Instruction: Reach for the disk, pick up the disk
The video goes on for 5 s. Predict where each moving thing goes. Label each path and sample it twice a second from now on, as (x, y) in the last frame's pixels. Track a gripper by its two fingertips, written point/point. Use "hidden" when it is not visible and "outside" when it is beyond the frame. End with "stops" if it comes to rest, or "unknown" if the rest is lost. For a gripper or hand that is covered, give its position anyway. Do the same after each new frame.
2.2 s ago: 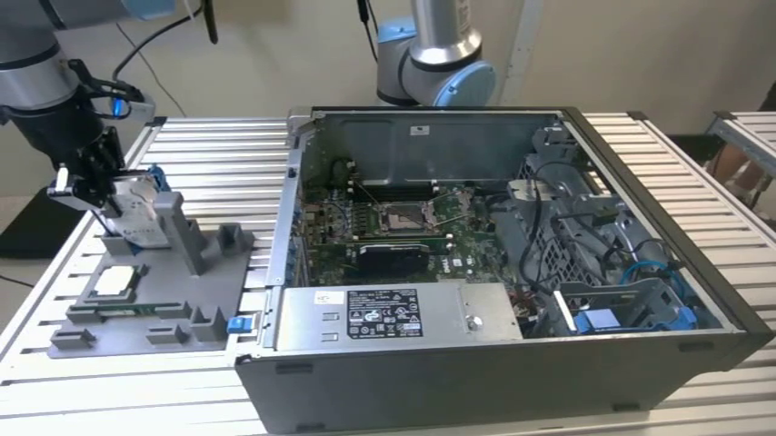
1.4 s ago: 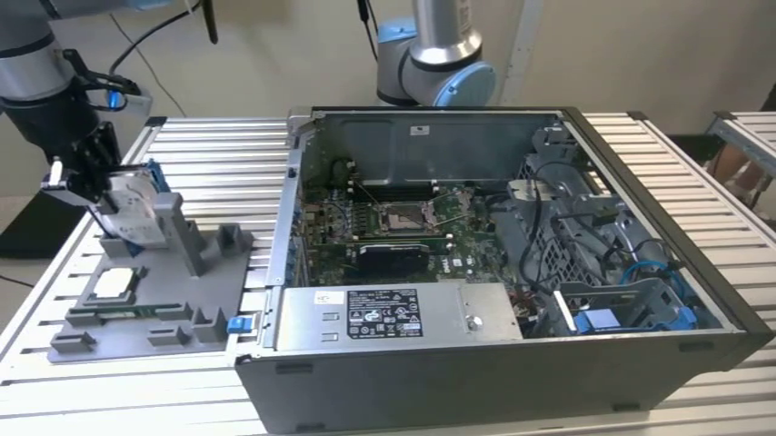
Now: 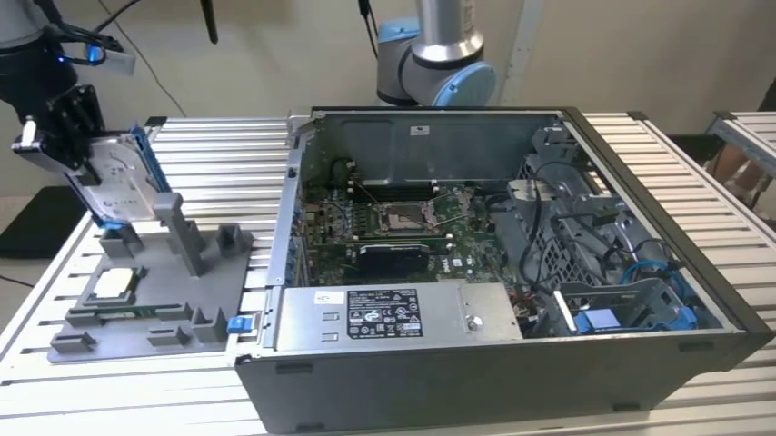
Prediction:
hard disk in blue caddy: (118, 178) (114, 171) (111, 164) (108, 158) (105, 152) (103, 148) (102, 145) (100, 141) (98, 138) (95, 133) (93, 128)
gripper: (102, 185)/(102, 185) (98, 177)/(98, 177) (95, 172)/(95, 172) (92, 166)/(92, 166) (89, 161)/(89, 161) (86, 156)/(86, 156) (84, 153)/(84, 153) (83, 150)/(83, 150) (81, 148)/(81, 148) (80, 145)/(80, 145) (78, 142)/(78, 142)

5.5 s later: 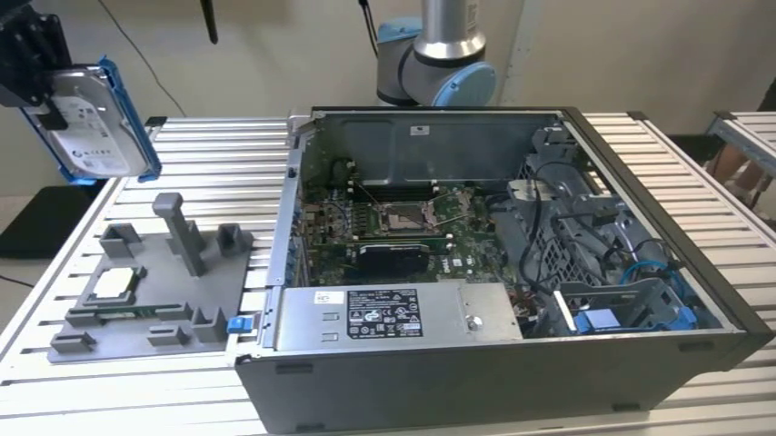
hard disk in blue caddy: (90, 122) (84, 112) (79, 101) (75, 90) (70, 80) (66, 70) (63, 62) (61, 57) stops
gripper: (74, 135)/(74, 135) (68, 124)/(68, 124) (62, 113)/(62, 113) (56, 103)/(56, 103) (51, 93)/(51, 93) (46, 85)/(46, 85) (42, 76)/(42, 76) (40, 74)/(40, 74) (41, 74)/(41, 74) (45, 74)/(45, 74) (49, 74)/(49, 74)

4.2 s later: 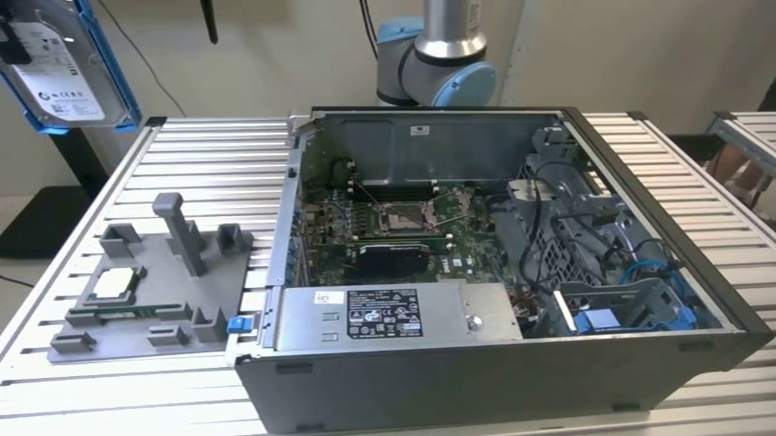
hard disk in blue caddy: (62, 57) (65, 57) (68, 57) (71, 57) (74, 57) (76, 57) (79, 57) (82, 57) (86, 57) (95, 57) (105, 57)
gripper: (43, 74)/(43, 74) (47, 74)/(47, 74) (50, 74)/(50, 74) (54, 74)/(54, 74) (56, 74)/(56, 74) (59, 74)/(59, 74) (61, 74)/(61, 74) (65, 73)/(65, 73) (68, 73)/(68, 73) (73, 73)/(73, 73) (84, 73)/(84, 73)

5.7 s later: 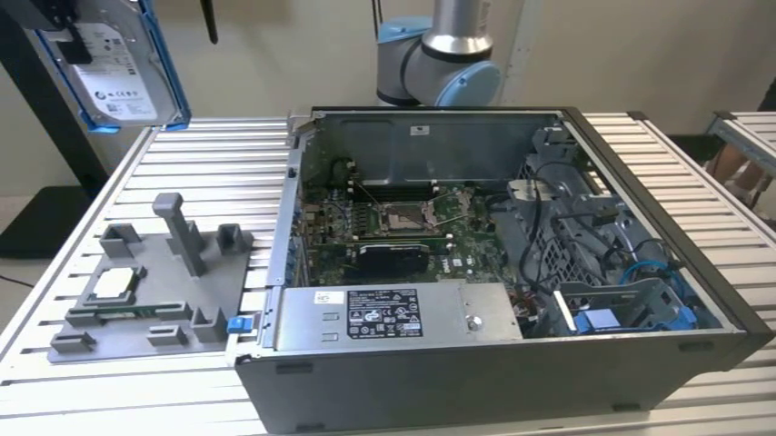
hard disk in blue caddy: (118, 57) (129, 56) (140, 56) (156, 56) (176, 56) (196, 56) (216, 56) (237, 56) (257, 56) (277, 56) (296, 56)
gripper: (102, 73)/(102, 73) (114, 73)/(114, 73) (123, 72)/(123, 72) (142, 72)/(142, 72) (164, 72)/(164, 72) (186, 72)/(186, 72) (206, 72)/(206, 72) (227, 72)/(227, 72) (248, 72)/(248, 72) (268, 72)/(268, 72) (287, 72)/(287, 72)

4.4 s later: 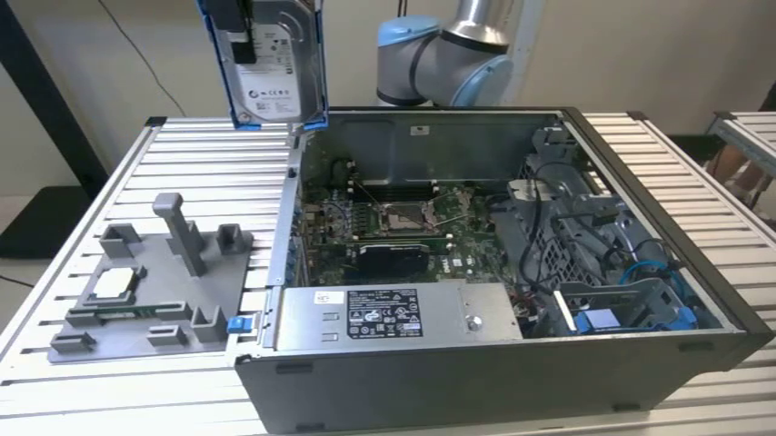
hard disk in blue caddy: (273, 56) (292, 56) (310, 56) (328, 56) (344, 56) (360, 56) (376, 56) (391, 56) (406, 56) (421, 56) (436, 56)
gripper: (264, 72)/(264, 72) (283, 72)/(283, 72) (302, 72)/(302, 72) (320, 72)/(320, 72) (336, 72)/(336, 72) (352, 72)/(352, 72) (367, 72)/(367, 72) (382, 72)/(382, 72) (395, 72)/(395, 72) (410, 71)/(410, 71) (425, 71)/(425, 71)

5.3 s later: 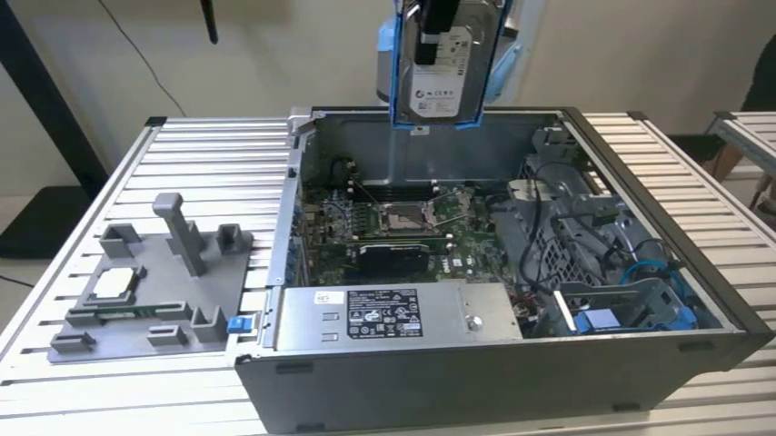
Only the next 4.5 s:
hard disk in blue caddy: (445, 56) (461, 56) (475, 56) (490, 56) (504, 56) (512, 56) (517, 56) (519, 57) (521, 60) (524, 64)
gripper: (434, 71)/(434, 71) (449, 71)/(449, 71) (463, 71)/(463, 71) (477, 71)/(477, 71) (490, 72)/(490, 72) (500, 72)/(500, 72) (502, 72)/(502, 72) (504, 73)/(504, 73) (507, 78)/(507, 78) (509, 83)/(509, 83)

